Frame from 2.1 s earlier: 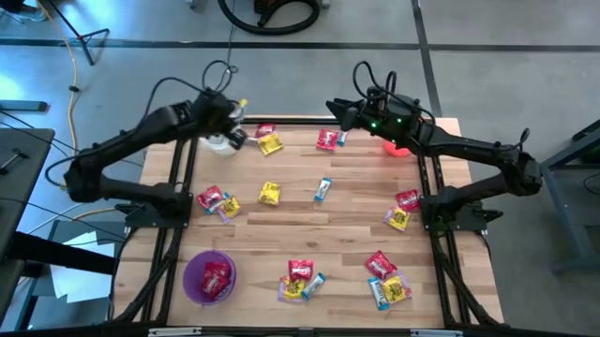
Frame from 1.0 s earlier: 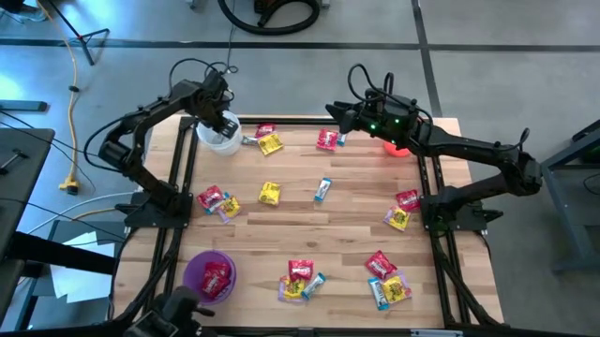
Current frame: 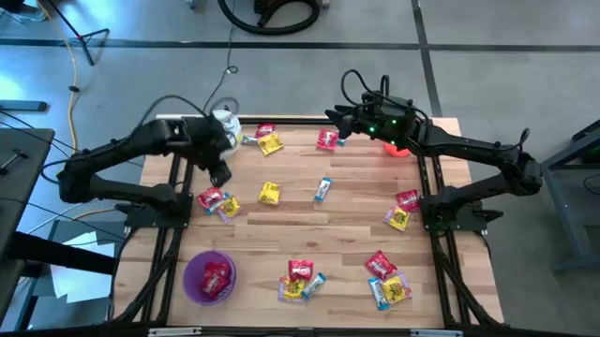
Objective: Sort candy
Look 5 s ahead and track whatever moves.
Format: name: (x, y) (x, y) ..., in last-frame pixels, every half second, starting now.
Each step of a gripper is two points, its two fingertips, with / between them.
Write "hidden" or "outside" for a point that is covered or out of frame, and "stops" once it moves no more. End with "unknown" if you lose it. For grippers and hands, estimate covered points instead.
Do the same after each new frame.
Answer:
red candy packet: (210, 197) (210, 197) (210, 197) (211, 198) (211, 228) (213, 256) (218, 275) stops
robot's left gripper: (226, 170)/(228, 172) (211, 194)/(213, 197) (207, 194)/(213, 201) (214, 196)/(214, 196) (219, 204)/(219, 204) (210, 265)/(210, 265) (210, 270)/(210, 271) (207, 276)/(208, 279) (227, 238)/(227, 238) (255, 188)/(255, 188) (260, 186)/(260, 186)
robot's right gripper: (326, 111)/(335, 107) (326, 112)/(334, 108) (326, 112)/(334, 108) (326, 113)/(334, 108) (326, 113)/(334, 107) (326, 116)/(335, 109) (326, 117)/(334, 109) (331, 124)/(332, 124) (344, 132)/(345, 132) (339, 172)/(341, 171) (328, 186)/(336, 185)

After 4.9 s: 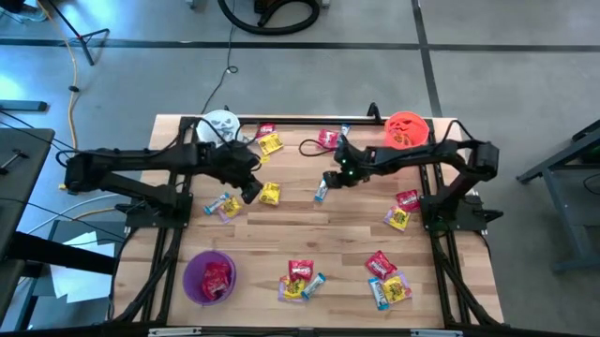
blue candy bar: (322, 189) (322, 189) (316, 176) (301, 153) (292, 138) (292, 138) (290, 135) (272, 132) (231, 134) (223, 134) (222, 135)
robot's left gripper: (262, 186)/(262, 186) (263, 185)/(263, 185) (269, 177)/(269, 177) (283, 163)/(285, 165) (293, 146)/(296, 149) (293, 139)/(295, 142) (294, 139)/(294, 139) (274, 127)/(274, 127) (221, 131)/(221, 131) stops
robot's right gripper: (328, 186)/(336, 185) (322, 183)/(330, 184) (318, 174)/(319, 174) (301, 139)/(301, 139) (293, 125)/(293, 125) (292, 128)/(292, 128) (291, 128)/(292, 127) (289, 121)/(295, 118) (290, 123)/(297, 120) (290, 124)/(295, 121) (294, 143)/(299, 139)

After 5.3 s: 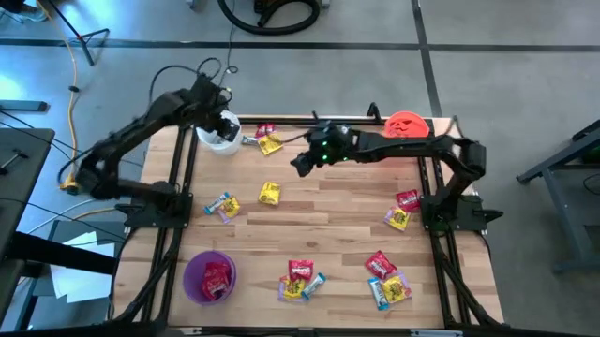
yellow candy packet: (270, 193) (270, 193) (270, 193) hidden hidden hidden (394, 111) hidden hidden hidden (401, 138)
robot's left gripper: (225, 127)/(230, 130) (225, 134)/(230, 138) (223, 139)/(227, 142) (223, 139)/(227, 142) stops
robot's right gripper: (291, 164)/(299, 158) (282, 187)/(290, 184) (273, 190)/(280, 188) (262, 190)/(262, 190) (270, 152)/(270, 152) (352, 102)/(352, 102) (404, 113)/(404, 113) (403, 122)/(403, 122) (394, 121)/(405, 117) (386, 191)/(395, 186) (390, 213)/(397, 207)

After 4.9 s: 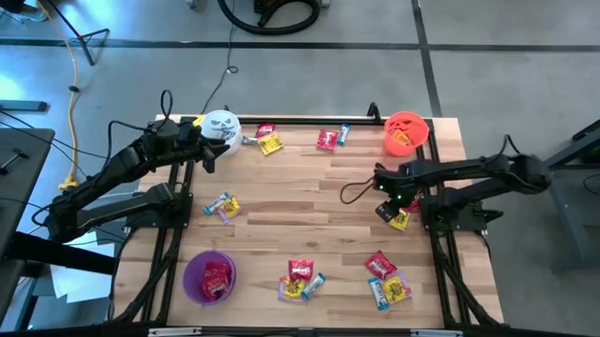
yellow and purple candy packet: (397, 218) (397, 218) (390, 207) (374, 162) (391, 130) (396, 130) stops
robot's left gripper: (225, 142)/(229, 146) (225, 144)/(228, 148) (225, 144)/(228, 148) (225, 144)/(228, 148) (228, 148)/(231, 151) (233, 156)/(233, 156) (241, 160)/(241, 160) (250, 159)/(250, 159) (256, 162)/(256, 162) (262, 166)/(262, 166) (257, 177)/(257, 177)
robot's right gripper: (388, 214)/(396, 208) (394, 217)/(401, 211) (387, 209)/(387, 209) (373, 148)/(373, 148) (398, 122)/(398, 122) (400, 122)/(401, 122) (399, 117)/(407, 116) (368, 124)/(369, 124) (330, 160)/(330, 160) (324, 166)/(324, 166) (322, 170)/(322, 170)

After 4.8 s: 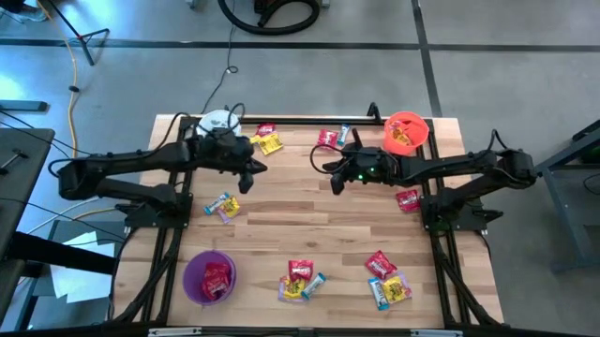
yellow and purple candy packet: (229, 209) (229, 209) (229, 209) (237, 206) (271, 194) (298, 186) (308, 184) (312, 180) (316, 175) (354, 135) (402, 136)
robot's left gripper: (267, 169)/(267, 169) (236, 195)/(237, 196) (220, 207)/(224, 215) (224, 209)/(227, 214) (273, 199)/(273, 199) (292, 192)/(292, 192) (308, 188)/(308, 188) (308, 186)/(308, 186) (311, 182)/(311, 182) (298, 156)/(299, 160) (275, 148)/(277, 154)
robot's right gripper: (322, 167)/(322, 167) (322, 168)/(322, 168) (322, 168)/(322, 168) (322, 168)/(322, 168) (316, 172)/(317, 170) (312, 179)/(314, 171) (312, 179)/(313, 171) (312, 181)/(313, 174) (313, 174)/(314, 173) (357, 128)/(357, 128) (408, 123)/(408, 123)

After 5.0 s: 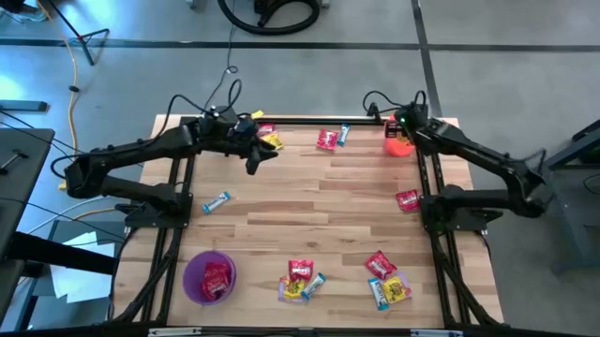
robot's left gripper: (275, 148)/(277, 154) (267, 153)/(269, 158) (260, 176)/(260, 178) (263, 202)/(263, 202) (279, 241)/(279, 241) (297, 255)/(295, 262) (302, 250)/(300, 258) (303, 256)/(301, 264) (302, 261)/(300, 273) (303, 266)/(299, 278) (300, 270)/(298, 277)
robot's right gripper: (408, 123)/(408, 123) (409, 128)/(416, 128) (379, 150)/(385, 147) (356, 199)/(357, 198) (358, 212)/(358, 212) (357, 208)/(357, 208) (356, 204)/(356, 204) stops

